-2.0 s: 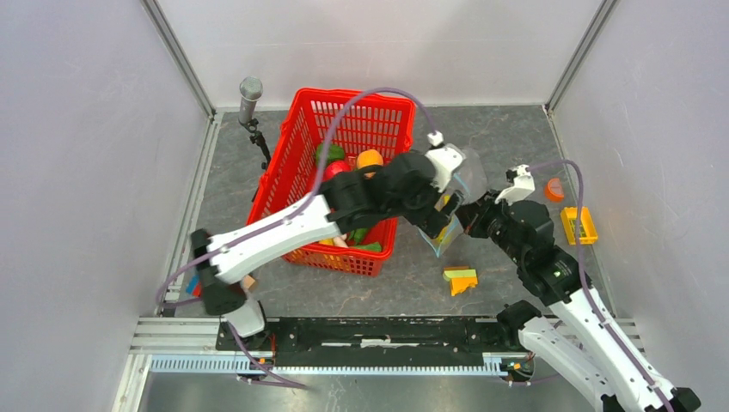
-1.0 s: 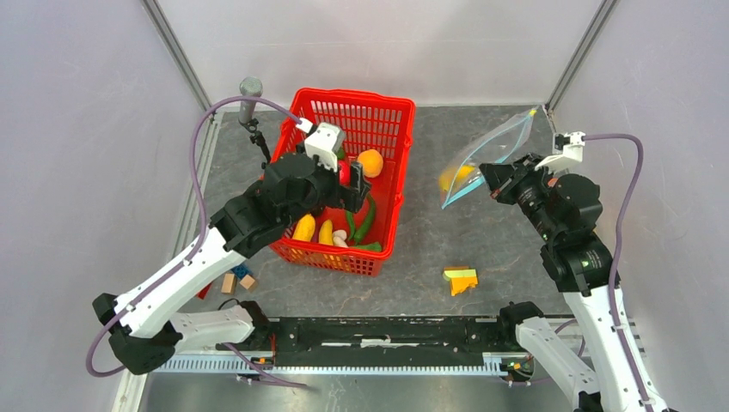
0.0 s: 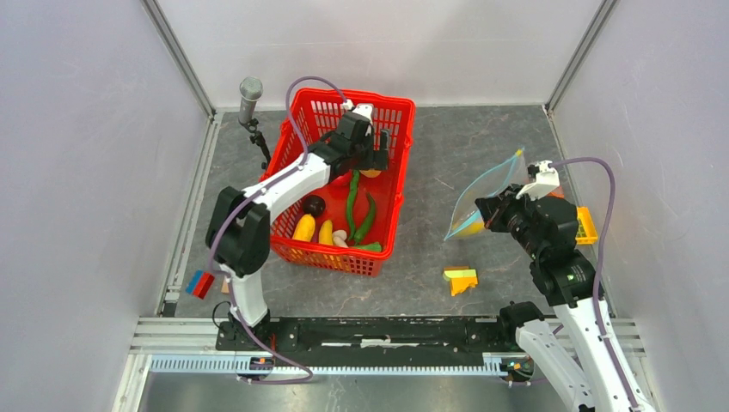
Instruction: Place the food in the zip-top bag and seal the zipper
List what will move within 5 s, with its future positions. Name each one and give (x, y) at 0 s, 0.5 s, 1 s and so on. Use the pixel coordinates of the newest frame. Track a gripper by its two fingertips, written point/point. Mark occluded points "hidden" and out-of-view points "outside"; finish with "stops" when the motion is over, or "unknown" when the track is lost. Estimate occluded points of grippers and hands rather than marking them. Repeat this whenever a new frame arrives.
clear zip-top bag with blue zipper: (486, 197) (481, 212) (480, 213) (478, 211) (474, 206) (483, 211) (477, 214) (480, 214) (488, 215) stops
yellow banana: (470, 229) (469, 241) (468, 244) (466, 242) (460, 234) hidden (462, 248) (469, 247) (463, 240) (466, 239) (474, 242)
orange fruit: (370, 163) (370, 163) (371, 166) (375, 152) (413, 183) (464, 226) (464, 211) (474, 225) (482, 232) (489, 233) (497, 233)
robot's left gripper: (357, 160)/(385, 161) (357, 161)/(385, 161) (359, 167)/(381, 167) (356, 149)/(380, 150) (409, 193)/(429, 209) (451, 222)/(470, 243) (444, 203)/(467, 220) (445, 192)/(472, 215) (409, 158)/(435, 181) (350, 154)/(379, 162) (343, 168)/(371, 173)
robot's right gripper: (478, 199)/(478, 199) (473, 204)/(473, 204) (472, 206)/(472, 206) (469, 204)/(469, 204) (467, 206)/(467, 206) (470, 214)/(470, 214) (474, 221)/(474, 221) (477, 212)/(477, 212) (491, 198)/(491, 198) (500, 194)/(500, 194) (493, 195)/(493, 195)

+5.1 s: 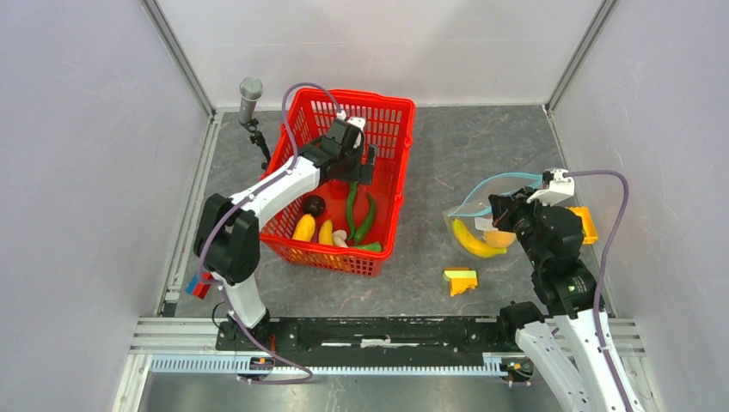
clear zip-top bag with blue zipper: (493, 214) (491, 209) (489, 209) (489, 208) (487, 209) (486, 208) (482, 209) (478, 210) (473, 211) (468, 212) (464, 215)
yellow banana: (476, 242) (474, 235) (472, 235) (472, 235) (469, 236) (466, 235) (464, 238) (467, 243) (464, 245) (462, 247) (459, 249)
orange fruit: (499, 233) (495, 226) (493, 226) (493, 226) (489, 227) (483, 225) (482, 227) (485, 232) (478, 233) (475, 235) (473, 236)
long green chili pepper: (351, 205) (351, 205) (348, 206) (354, 179) (376, 177) (401, 195) (418, 218) (423, 213) (428, 213) (435, 216) (444, 216)
robot's left gripper: (342, 174)/(369, 178) (337, 199)/(358, 201) (346, 208)/(348, 208) (349, 188)/(352, 188) (371, 180)/(374, 181) (395, 200)/(398, 203) (402, 224)/(404, 228) (407, 214)/(409, 217) (415, 216)/(417, 219) (422, 219)/(424, 222) (429, 207)/(448, 232)
robot's right gripper: (493, 195)/(493, 195) (492, 194)/(492, 194) (490, 193)/(490, 193) (490, 193)/(490, 193) (485, 195)/(485, 195) (480, 193)/(480, 193) (477, 194)/(477, 194) (473, 198)/(473, 198) (469, 202)/(469, 202) (462, 205)/(462, 205) (456, 205)/(456, 205)

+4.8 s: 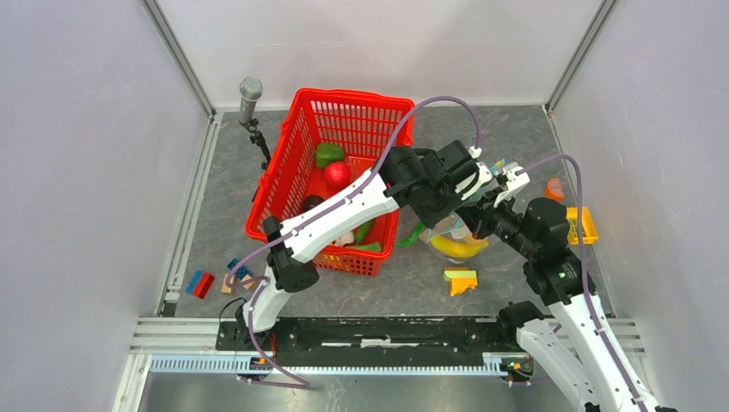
long green chili pepper: (442, 217) (448, 214) (450, 213) (452, 212) (458, 207) hidden (453, 212) stops
robot's left gripper: (430, 216)/(436, 223) (417, 211)/(436, 236) (420, 216)/(429, 229) (428, 220)/(428, 220) (443, 216)/(443, 216) (445, 222)/(447, 224) (424, 206)/(444, 228) (414, 194)/(438, 216) (437, 217)/(439, 220) (433, 204)/(444, 214) (438, 219)/(440, 222)

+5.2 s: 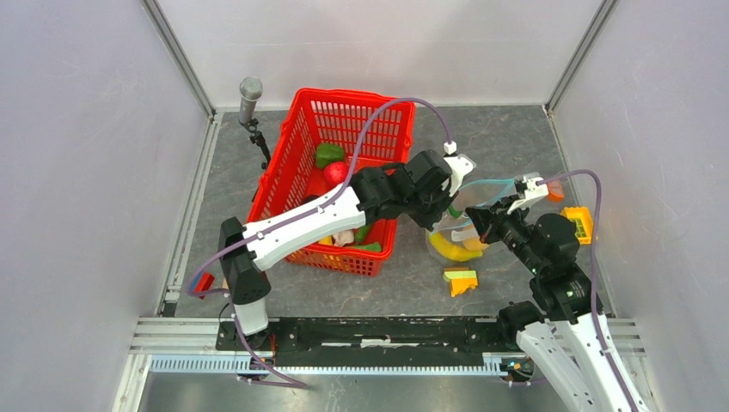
clear zip-top bag with blue zipper: (468, 220) (451, 212) (460, 213) (463, 213) (462, 213) stops
yellow banana: (454, 249) (426, 233) (456, 244) (469, 250) (468, 250) (468, 250) (467, 250) (466, 251) (464, 253) stops
orange fruit: (474, 238) (445, 223) (468, 228) (478, 230) (477, 230) (476, 230) (475, 230) (474, 231) (472, 233) stops
long green chili pepper: (453, 212) (448, 204) (452, 214) (452, 219) (450, 220) stops
red apple: (337, 173) hidden hidden hidden hidden (337, 173) (337, 173) (339, 171) (354, 169) (396, 185) (436, 206)
robot's left gripper: (438, 218)/(438, 218) (439, 195)/(439, 195) (414, 186)/(439, 210) (336, 159)/(369, 173) (327, 165)/(357, 168) (325, 168)/(353, 168) (326, 170)/(353, 170) (329, 174)/(352, 173) (339, 158)/(363, 159) (384, 180)/(406, 191) (435, 199)/(456, 216)

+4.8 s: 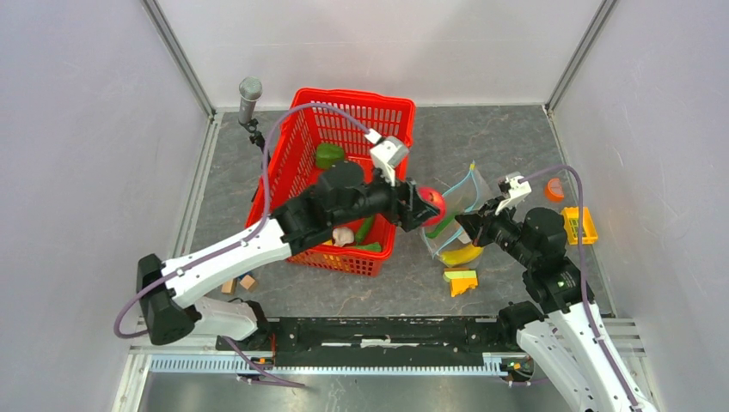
clear zip-top bag with blue zipper: (458, 217) (459, 217) (462, 222) (466, 224) (475, 214) (474, 218) (472, 222) stops
orange fruit: (469, 233) (465, 235) (469, 241) (473, 243) (477, 237) (479, 240) stops
long green chili pepper: (444, 224) (452, 222) (449, 226) (454, 219) (459, 210) (457, 214) (454, 218) stops
red apple: (429, 206) (444, 207) (452, 206) (467, 231) (459, 231) (459, 235) (458, 239) stops
robot's left gripper: (418, 193)/(438, 209) (435, 195)/(458, 212) (441, 195)/(465, 212) (446, 192)/(474, 213) (390, 177)/(421, 200) (352, 183)/(385, 198) (331, 182)/(364, 190) (324, 201)/(356, 208) (303, 207)/(335, 214) (292, 217)/(321, 223) (298, 223)/(313, 226)
robot's right gripper: (457, 215)/(457, 215) (462, 215)/(462, 215) (466, 220)/(466, 220) (473, 217)/(473, 217) (483, 200)/(483, 200) (477, 204)/(477, 204) (473, 207)/(473, 207) (469, 209)/(469, 209) stops

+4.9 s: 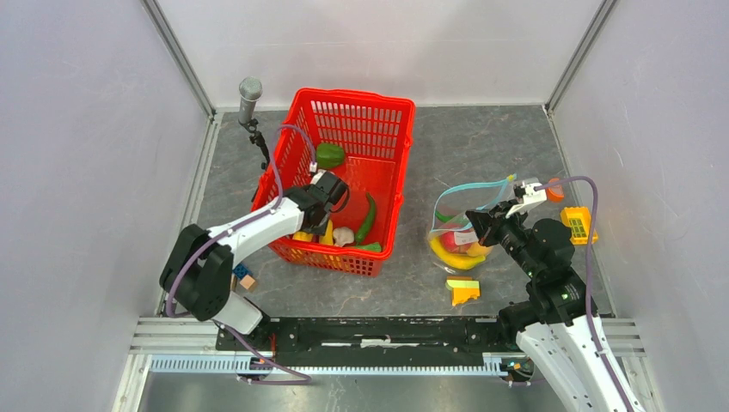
yellow banana: (456, 256) (456, 256) (456, 256) (447, 258) (445, 260) (442, 271) (455, 258) (453, 264) stops
orange fruit: (477, 244) (476, 244) (475, 244) (467, 246) (465, 247) (468, 259) (475, 247) (480, 255) stops
red apple: (454, 240) (454, 240) (453, 241) (445, 243) (444, 245) (444, 253) (457, 245) stops
plump yellow squash: (305, 230) (323, 214) (382, 206) (432, 204) (453, 206) (449, 211) stops
robot's left gripper: (298, 225)/(313, 228) (306, 206)/(322, 208) (374, 186)/(385, 191) (441, 186)/(451, 195) (459, 189)/(470, 200) (449, 179)/(467, 195) (433, 177)/(458, 203) (341, 176)/(375, 187) (308, 202)/(339, 205) (303, 202)/(332, 205) (308, 204)/(330, 205)

